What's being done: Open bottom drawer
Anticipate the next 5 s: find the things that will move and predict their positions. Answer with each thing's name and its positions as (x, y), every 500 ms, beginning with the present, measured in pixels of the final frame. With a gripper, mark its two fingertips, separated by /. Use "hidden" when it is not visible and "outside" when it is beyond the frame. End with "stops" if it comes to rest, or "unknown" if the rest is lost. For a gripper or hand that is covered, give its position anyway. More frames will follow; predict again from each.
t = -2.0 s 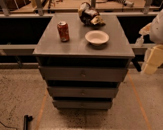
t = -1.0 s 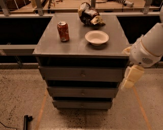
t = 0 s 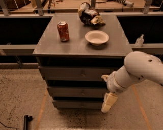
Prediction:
white robot gripper with tan fingers: (102, 77)/(104, 111) (101, 77)/(103, 111) (100, 83)/(100, 115) (99, 90)/(97, 120) (97, 97)/(96, 126) (95, 104)/(96, 129) (96, 104)/(96, 129) (95, 103)/(97, 128) (95, 103)/(98, 127) (95, 102)/(98, 125) (94, 101)/(98, 124)

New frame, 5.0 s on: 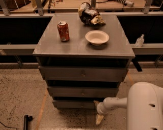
white robot gripper with tan fingers: (94, 101)/(98, 124) (94, 100)/(97, 121) (94, 99)/(97, 119) (94, 99)/(96, 115) (94, 100)/(96, 111) (94, 101)/(95, 109) (94, 102)/(95, 110) (94, 104)/(94, 110) (94, 105)/(94, 111) stops

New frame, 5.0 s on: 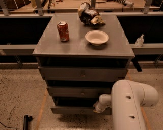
white robot gripper with tan fingers: (94, 106)/(94, 111) (94, 103)/(95, 113) (95, 100)/(97, 115) (95, 99)/(98, 117) (96, 99)/(98, 118) (96, 100)/(98, 118) (97, 103)/(97, 118) (96, 104)/(97, 115) (96, 105)/(96, 113) (96, 106)/(96, 113) (96, 107)/(96, 114)

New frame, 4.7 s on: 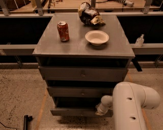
gray wooden drawer with round knob: (82, 107) (82, 108) (82, 108) (82, 108) (82, 109) (82, 110) (82, 110) stops
white robot gripper with tan fingers: (96, 107)/(96, 113) (96, 107)/(96, 114) (96, 108)/(96, 116) (96, 109)/(96, 117) (96, 110)/(96, 118) (96, 112)/(95, 119) (96, 113)/(95, 120) (96, 114)/(96, 121) (96, 115)/(95, 122) stops

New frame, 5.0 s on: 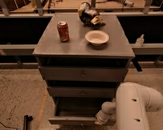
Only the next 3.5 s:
white robot gripper with tan fingers: (96, 116)/(95, 123) (96, 116)/(95, 123) (96, 115)/(95, 123) (96, 115)/(95, 124) (96, 111)/(95, 124) (96, 106)/(95, 123) (96, 101)/(95, 121) (99, 104)/(99, 118)

